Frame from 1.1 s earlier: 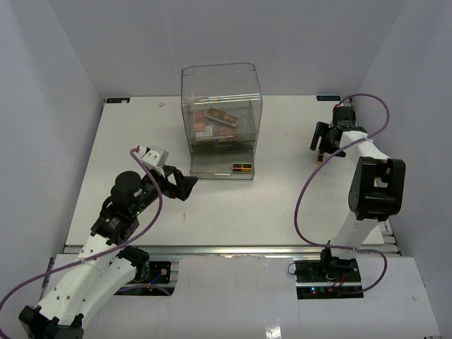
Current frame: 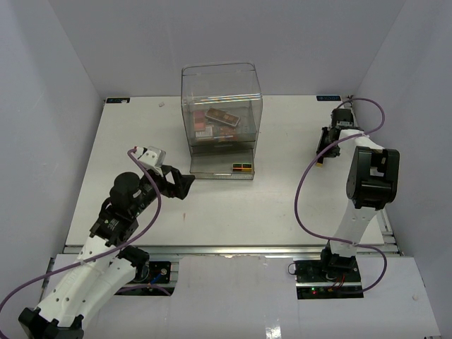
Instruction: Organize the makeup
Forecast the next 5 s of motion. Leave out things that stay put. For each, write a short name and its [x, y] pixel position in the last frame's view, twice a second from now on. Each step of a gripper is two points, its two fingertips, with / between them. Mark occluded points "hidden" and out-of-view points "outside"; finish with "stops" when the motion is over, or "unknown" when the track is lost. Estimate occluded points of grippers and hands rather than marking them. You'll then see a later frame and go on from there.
black and gold lipstick: [321, 158] [266, 163] hidden hidden [223, 160] [223, 160] [223, 159] [224, 154] [225, 145] hidden hidden
black and gold lipstick: [242, 167] [242, 167] [242, 167] [242, 167] [242, 167] [242, 167] [243, 167] [244, 160] [244, 148] hidden hidden
clear organizer drawer: [222, 163] [222, 163] [222, 163] [222, 163] [222, 163] [222, 163] [223, 163] [223, 156] [223, 144] stops
robot's left gripper: [173, 166]/[194, 175] [170, 165]/[192, 174] [163, 164]/[186, 170] [160, 163]/[183, 169] [189, 176]/[198, 177] [208, 193]/[211, 190] [211, 191]/[214, 188] [224, 173]/[225, 169] [224, 159]/[225, 154] [222, 159]/[223, 152] [210, 171]/[212, 164]
robot's right gripper: [319, 154]/[323, 156] [274, 157]/[277, 153] [227, 166]/[226, 161] [221, 162]/[221, 150] [238, 139]/[241, 126] [257, 97]/[270, 92] [257, 86]/[260, 85] [259, 85]/[259, 85] [259, 86]/[259, 86] [250, 93]/[265, 90] [276, 105]/[299, 95]

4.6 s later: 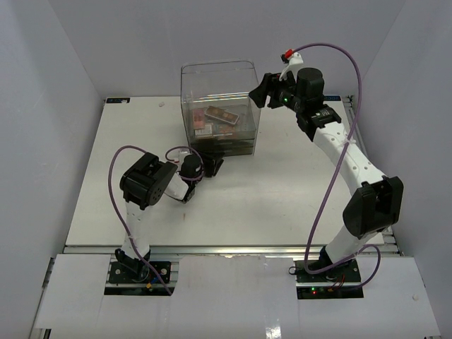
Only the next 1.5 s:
robot's left gripper: [221, 159]/[223, 152] [210, 171]/[212, 164] [179, 152]/[194, 154] [170, 169]/[190, 182]
robot's right gripper: [250, 93]/[265, 90] [276, 105]/[299, 95] [294, 165]/[317, 154] [303, 176]/[328, 170]

